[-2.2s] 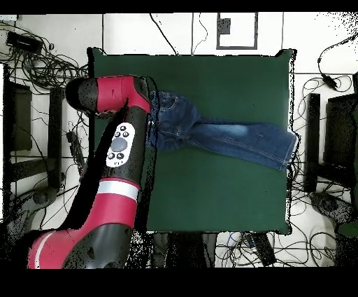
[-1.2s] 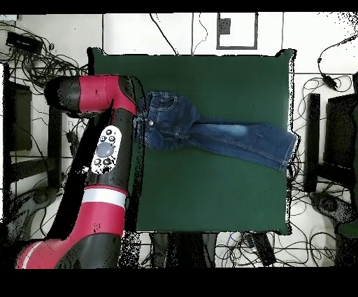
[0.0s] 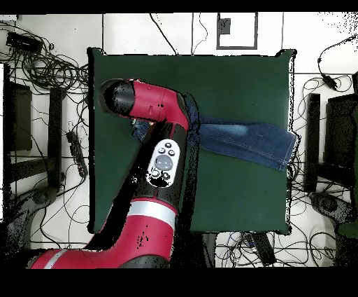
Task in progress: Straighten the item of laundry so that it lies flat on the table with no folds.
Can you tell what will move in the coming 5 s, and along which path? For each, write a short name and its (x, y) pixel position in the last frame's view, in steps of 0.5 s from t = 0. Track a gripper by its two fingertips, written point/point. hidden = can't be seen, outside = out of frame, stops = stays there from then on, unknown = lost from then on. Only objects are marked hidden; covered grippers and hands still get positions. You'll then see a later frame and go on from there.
gripper: (143, 90)/(147, 101) (160, 96)/(162, 108) (184, 112)/(186, 124) (200, 119)/(202, 130) (212, 126)/(215, 136) (235, 135)/(240, 144) (243, 133)/(249, 142) (247, 131)/(253, 140) (258, 128)/(264, 137) (263, 126)/(269, 136) (267, 136)/(275, 144)

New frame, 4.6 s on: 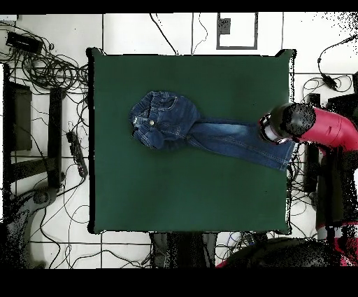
blue jeans: (205, 131) (205, 131) (205, 131) (205, 131) (205, 131) (205, 131) (205, 131) (206, 131) (208, 131) (211, 131) (215, 130)
gripper: (264, 127)/(271, 136) (266, 137)/(274, 145) (267, 136)/(275, 143) (267, 136)/(275, 143) (269, 138)/(269, 138) (269, 137)/(269, 137) (269, 138)/(269, 138) (273, 136)/(273, 136) (280, 132)/(280, 132) (285, 130)/(285, 130) (291, 127)/(291, 127)

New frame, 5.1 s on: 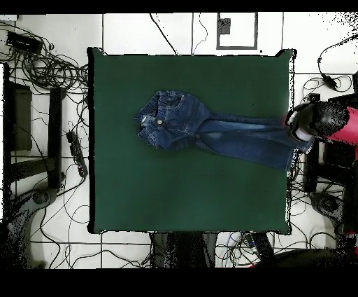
blue jeans: (215, 130) (224, 128) (233, 126) (238, 124) (241, 122) (241, 122) (241, 122) (240, 122) (235, 123) stops
gripper: (292, 127)/(292, 127) (306, 121)/(306, 121) (324, 122)/(324, 122) (334, 116)/(334, 116) (338, 110)/(338, 110) (338, 109)/(338, 109) (335, 106)/(335, 106) (331, 108)/(331, 108) (325, 107)/(337, 109) (325, 105)/(338, 107) (319, 109)/(332, 111)

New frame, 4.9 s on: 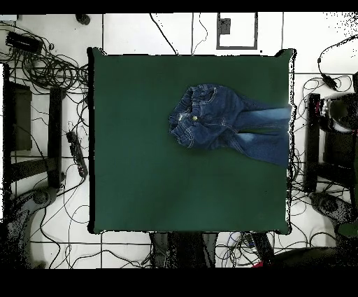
gripper: (321, 107)/(334, 109) (302, 113)/(315, 114) (278, 114)/(290, 117) (261, 115)/(272, 119) (245, 108)/(255, 114) (227, 100)/(236, 108) (210, 103)/(218, 111) (190, 101)/(197, 111) (176, 107)/(182, 118) (177, 117)/(182, 127) (180, 129)/(185, 139)

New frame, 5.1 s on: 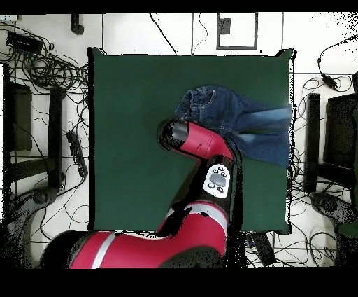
gripper: (182, 133)/(187, 142) (187, 140)/(192, 148) (188, 140)/(193, 149) (189, 142)/(193, 148) (192, 145)/(192, 145) (191, 144)/(191, 144) (191, 137)/(191, 137) (189, 135)/(189, 135) (177, 127)/(177, 127) (162, 128)/(162, 128) (149, 138)/(149, 138)

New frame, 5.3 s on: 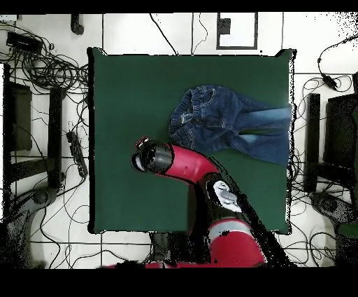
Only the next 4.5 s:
gripper: (149, 151)/(149, 151) (153, 158)/(153, 158) (157, 156)/(157, 157) (158, 155)/(159, 158) (160, 153)/(162, 156) (173, 137)/(175, 141) (188, 121)/(193, 130) (188, 119)/(193, 128) (186, 120)/(192, 129) (184, 122)/(189, 131)

